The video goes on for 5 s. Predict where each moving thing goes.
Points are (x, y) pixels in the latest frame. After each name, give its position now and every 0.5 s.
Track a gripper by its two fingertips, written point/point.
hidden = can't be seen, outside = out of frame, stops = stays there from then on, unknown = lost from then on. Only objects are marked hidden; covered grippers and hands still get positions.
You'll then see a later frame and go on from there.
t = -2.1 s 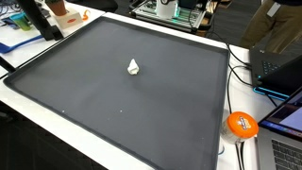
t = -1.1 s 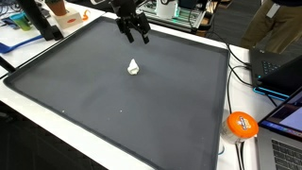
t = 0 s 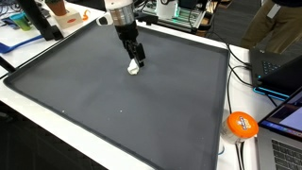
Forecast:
white putty lump: (134, 68) (132, 68) (121, 66) (118, 67) stops
gripper: (133, 58)/(142, 66) (132, 65)/(137, 70) (127, 66)/(128, 68) (112, 63)/(114, 64) (118, 68)/(122, 70) (116, 68)/(130, 75) (107, 57)/(125, 66) (105, 6)/(129, 13) outside/(146, 1) (111, 3)/(138, 13) (100, 30)/(122, 43)

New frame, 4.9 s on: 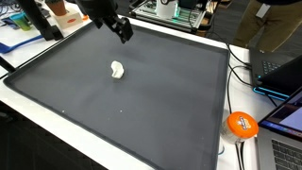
gripper: (101, 27)/(123, 41) (101, 37)/(122, 50) (113, 47)/(130, 61) (103, 55)/(120, 71) (100, 58)/(119, 71) (99, 59)/(118, 72) (99, 64)/(118, 77) (101, 69)/(119, 81) (103, 71)/(121, 83) (105, 71)/(123, 82) (101, 62)/(119, 74)

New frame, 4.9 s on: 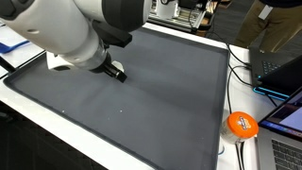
gripper: (103, 67)/(121, 78) (102, 53)/(120, 64) (103, 59)/(117, 72) (104, 49)/(116, 63) (102, 52)/(114, 66) (95, 59)/(104, 72) (99, 50)/(108, 61) (98, 52)/(105, 62) (104, 47)/(113, 55) (111, 44)/(121, 50) (106, 44)/(116, 51)

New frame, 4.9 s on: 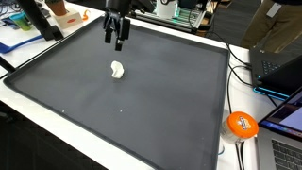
gripper: (107, 43)/(117, 50) (108, 48)/(119, 56) (115, 52)/(126, 61) (115, 52)/(127, 61) (115, 52)/(126, 61) (113, 51)/(121, 61) (111, 53)/(119, 63) (113, 57)/(121, 66) (112, 56)/(120, 65) (114, 59)/(122, 67) (107, 50)/(115, 57)

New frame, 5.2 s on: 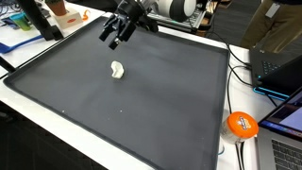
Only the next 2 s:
gripper: (102, 40)/(111, 48) (100, 23)/(115, 27) (106, 38)/(122, 43) (119, 32)/(139, 35) (114, 34)/(131, 40)

